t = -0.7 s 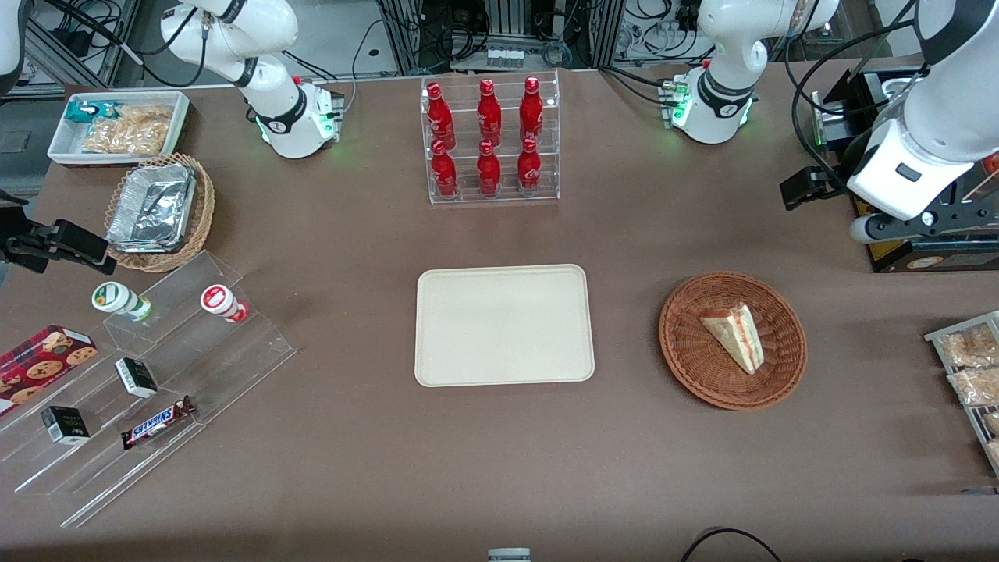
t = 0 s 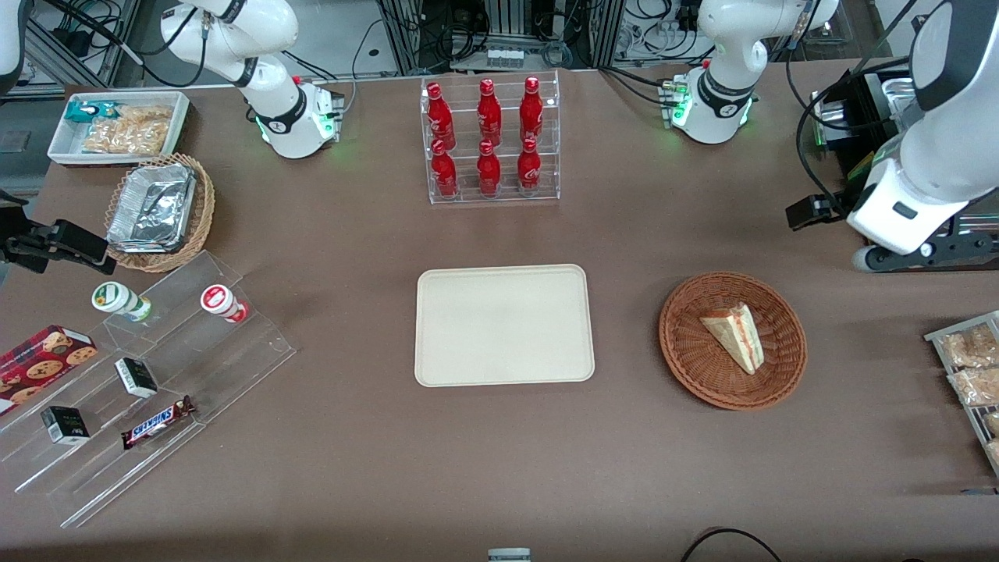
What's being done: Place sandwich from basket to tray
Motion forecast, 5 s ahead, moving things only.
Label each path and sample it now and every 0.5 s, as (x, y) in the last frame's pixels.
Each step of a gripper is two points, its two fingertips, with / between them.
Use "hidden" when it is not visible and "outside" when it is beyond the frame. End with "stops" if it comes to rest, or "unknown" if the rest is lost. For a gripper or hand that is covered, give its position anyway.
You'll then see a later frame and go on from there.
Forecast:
triangular sandwich: (735, 336) (735, 336) (735, 336) (735, 336) (735, 336) (735, 336) (731, 339) (704, 344) (599, 341) (524, 329) (506, 326)
gripper: (796, 224)/(859, 213) (771, 287)/(825, 274) (751, 323)/(794, 304) (738, 353)/(769, 323) (730, 353)/(759, 324) (725, 352)/(752, 322) (725, 345)/(740, 326) (716, 351)/(722, 345) (593, 333)/(600, 330) (513, 315)/(520, 314) (494, 314)/(513, 310)

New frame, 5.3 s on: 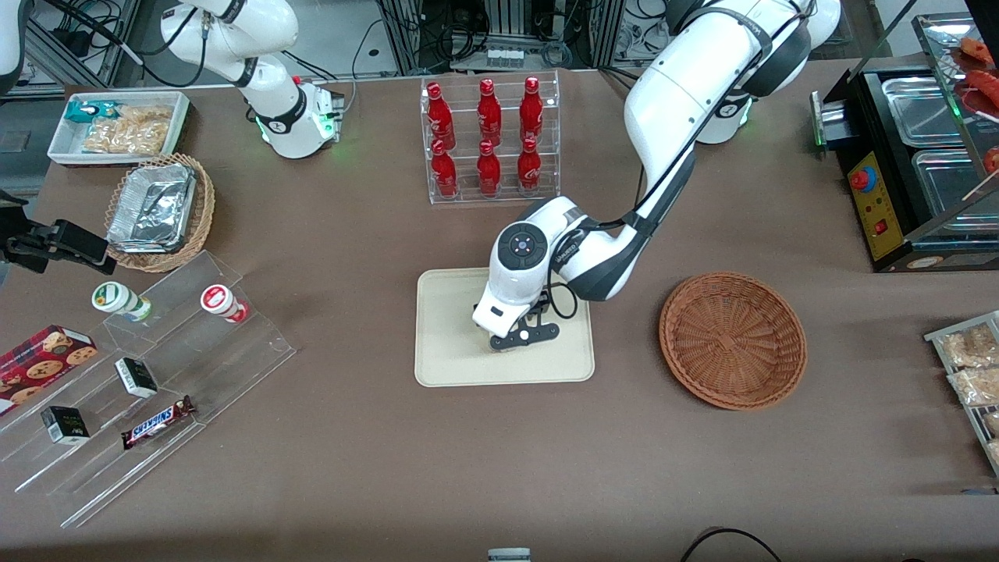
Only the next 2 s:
gripper: (492, 324)/(526, 317) (529, 349)/(574, 334) (668, 321)/(724, 305) (792, 233)/(855, 227) (801, 188)/(868, 182)

